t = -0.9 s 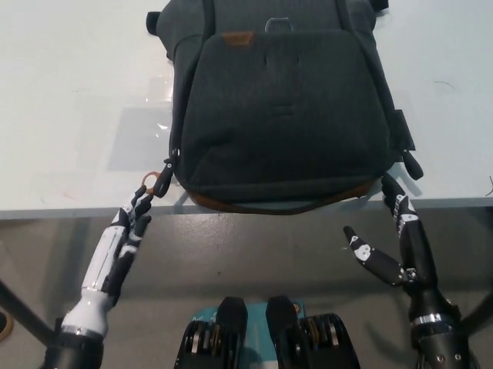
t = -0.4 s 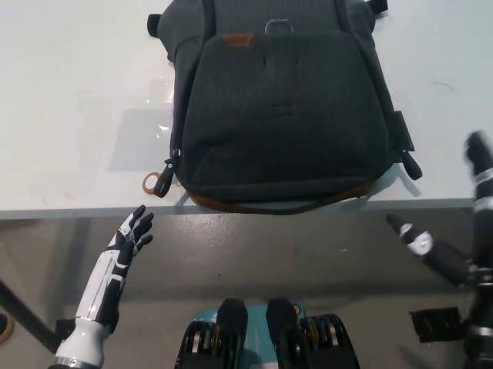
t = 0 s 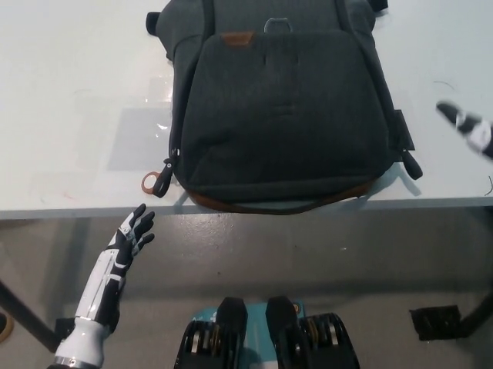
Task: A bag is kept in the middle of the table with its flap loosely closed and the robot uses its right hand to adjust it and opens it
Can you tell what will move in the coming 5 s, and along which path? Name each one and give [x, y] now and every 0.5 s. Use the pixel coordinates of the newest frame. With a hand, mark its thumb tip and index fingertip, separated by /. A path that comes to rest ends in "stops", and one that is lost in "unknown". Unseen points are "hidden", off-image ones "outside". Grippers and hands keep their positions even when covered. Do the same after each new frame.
dark gray backpack: [282, 101] [282, 101] [282, 101] [282, 101] [282, 101] [282, 101] [285, 102] [283, 103] [284, 131] [279, 151] [283, 153]
left robot hand: [129, 241]/[144, 205] [129, 244]/[145, 208] [131, 246]/[148, 210] [132, 248]/[149, 213] [134, 250]/[151, 214] [137, 247]/[154, 212] [140, 240]/[157, 205] [142, 240]/[158, 206] [142, 217]/[159, 182] [121, 203]/[141, 168] [113, 200]/[135, 164]
right robot hand: [440, 105]/[491, 27] [446, 7]/[486, 2] [334, 9]/[337, 0] [309, 53]/[311, 13] [317, 73]/[313, 23] [326, 68]/[323, 29] [354, 46]/[331, 30] [376, 70]/[354, 48] [406, 150]/[396, 87] [364, 268]/[355, 207] [355, 282]/[344, 231]

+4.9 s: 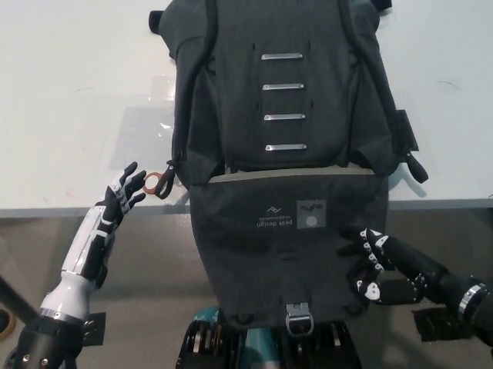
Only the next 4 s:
left robot hand: [113, 200]/[136, 164] [113, 200]/[135, 163] [113, 198]/[135, 162] [112, 192]/[135, 158] [110, 189]/[133, 155] [109, 212]/[130, 179] [107, 246]/[125, 213] [107, 277]/[121, 244] [108, 278]/[122, 245]
right robot hand: [353, 281]/[340, 232] [362, 287]/[354, 226] [373, 258]/[402, 185] [379, 251]/[418, 179] [364, 314]/[409, 231] [357, 306]/[403, 224] [355, 313]/[400, 233] [357, 332]/[400, 254] [355, 334]/[398, 258]

